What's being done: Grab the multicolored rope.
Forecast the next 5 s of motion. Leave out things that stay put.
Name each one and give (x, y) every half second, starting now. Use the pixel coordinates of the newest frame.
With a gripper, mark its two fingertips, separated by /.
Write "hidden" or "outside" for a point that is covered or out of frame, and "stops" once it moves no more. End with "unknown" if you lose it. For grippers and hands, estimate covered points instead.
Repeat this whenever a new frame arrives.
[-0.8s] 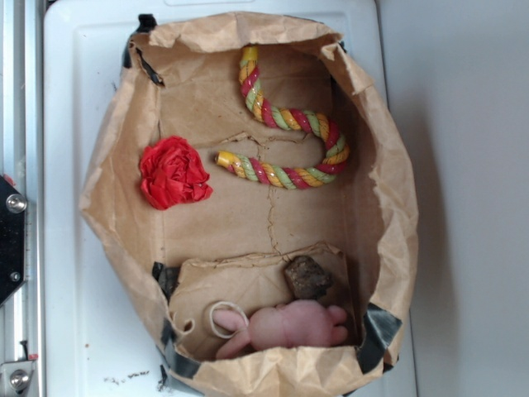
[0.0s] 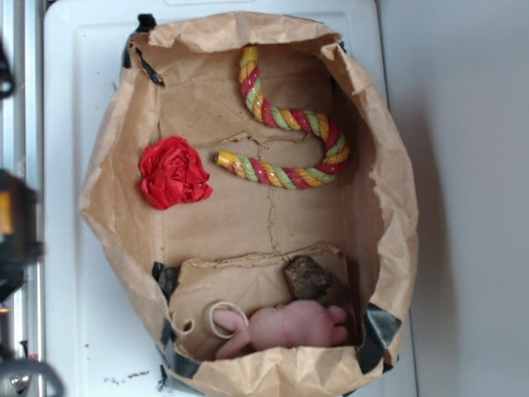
black robot gripper: outside outside (236, 283)/(269, 121) (224, 277)/(279, 119) (215, 265)/(292, 114) (217, 260)/(295, 109) (217, 260)/(295, 109) (218, 247)/(272, 115) (205, 245)/(235, 121) (220, 246)/(231, 133) (263, 240)/(272, 139)

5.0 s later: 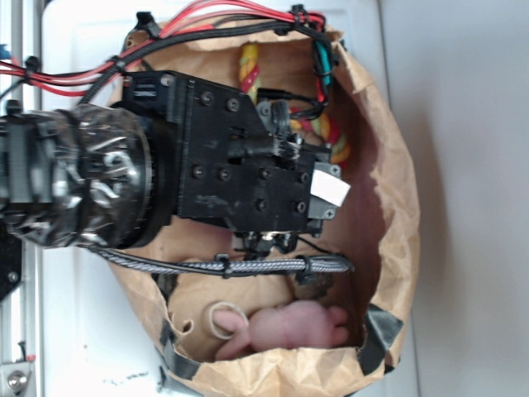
black robot gripper: (263, 240)/(272, 139) (278, 238)/(291, 142) (295, 237)/(310, 144) (295, 235)/(309, 142) (296, 236)/(312, 139) (298, 240)/(320, 134) (270, 248)/(308, 124) (261, 246)/(304, 117) (276, 237)/(305, 125) (290, 214)/(305, 144) (293, 196)/(302, 159)

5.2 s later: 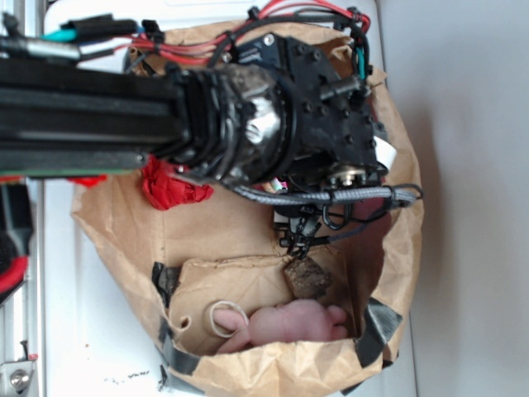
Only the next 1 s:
multicolored twisted rope: (289, 138) (278, 130) (253, 105)
black robot gripper: (293, 191)/(300, 165) (278, 192)/(286, 163) (251, 177)/(261, 144)

